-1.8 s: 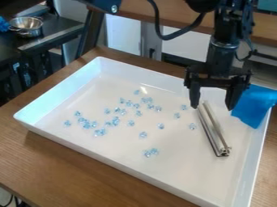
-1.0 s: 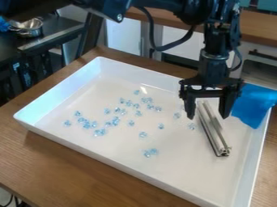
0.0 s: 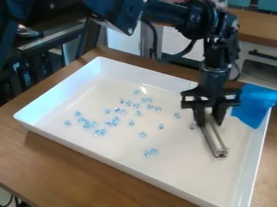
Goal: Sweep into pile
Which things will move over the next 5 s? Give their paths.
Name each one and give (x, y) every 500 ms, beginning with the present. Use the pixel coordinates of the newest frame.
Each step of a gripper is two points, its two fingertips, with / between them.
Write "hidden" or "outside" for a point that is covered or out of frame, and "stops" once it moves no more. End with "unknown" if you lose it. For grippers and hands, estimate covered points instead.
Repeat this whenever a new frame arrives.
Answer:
silver metal bar: (212, 131) (199, 131) (184, 133) (145, 129) (96, 121) (65, 113) (111, 107) (167, 103) (191, 112) (200, 118) (189, 115)
blue glass beads: (126, 119) (126, 119) (125, 119) (121, 119) (101, 118) (87, 116) (85, 115) stops
black robot gripper: (201, 127)/(219, 125) (189, 127)/(207, 126) (175, 130)/(192, 129) (136, 128)/(154, 127) (88, 120)/(105, 119) (58, 112)/(74, 112) (103, 105)/(120, 106) (159, 103)/(177, 103) (183, 111)/(200, 112) (191, 116)/(208, 118) (180, 113)/(197, 115)

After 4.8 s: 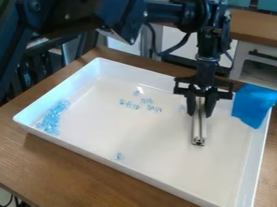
silver metal bar: (199, 118) (173, 111) (147, 104) (125, 106) (106, 113) (87, 120) (95, 120) (142, 112) (154, 127) (149, 138) (128, 134)
blue glass beads: (85, 115) (82, 115) (79, 115) (74, 117) (67, 119) (60, 121) (55, 122) stops
black robot gripper: (191, 116)/(208, 118) (165, 110)/(181, 110) (139, 104)/(154, 103) (117, 106)/(132, 103) (97, 113)/(113, 109) (77, 121)/(93, 114) (84, 121)/(100, 114) (130, 112)/(148, 107) (144, 125)/(161, 122) (141, 135)/(158, 135) (121, 131)/(138, 132)

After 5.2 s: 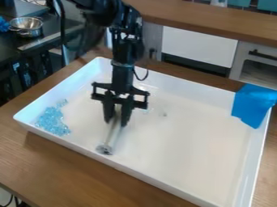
silver metal bar: (113, 128) (107, 117) (101, 106) (105, 92) (149, 95) (178, 104) (174, 115) (132, 117) (82, 110) (110, 87) (184, 95)
black robot gripper: (107, 123)/(123, 127) (102, 111)/(118, 115) (97, 99)/(113, 103) (101, 86)/(117, 90) (142, 94)/(158, 93) (168, 105)/(185, 102) (165, 116)/(181, 112) (123, 117)/(139, 112) (74, 108)/(90, 106) (103, 85)/(119, 83) (175, 93)/(192, 91)

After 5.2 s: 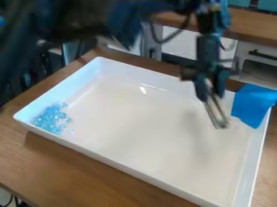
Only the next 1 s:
silver metal bar: (213, 102) (210, 120) (200, 123)
black robot gripper: (203, 101)/(220, 98) (200, 118)/(217, 116) (186, 103)/(216, 102)

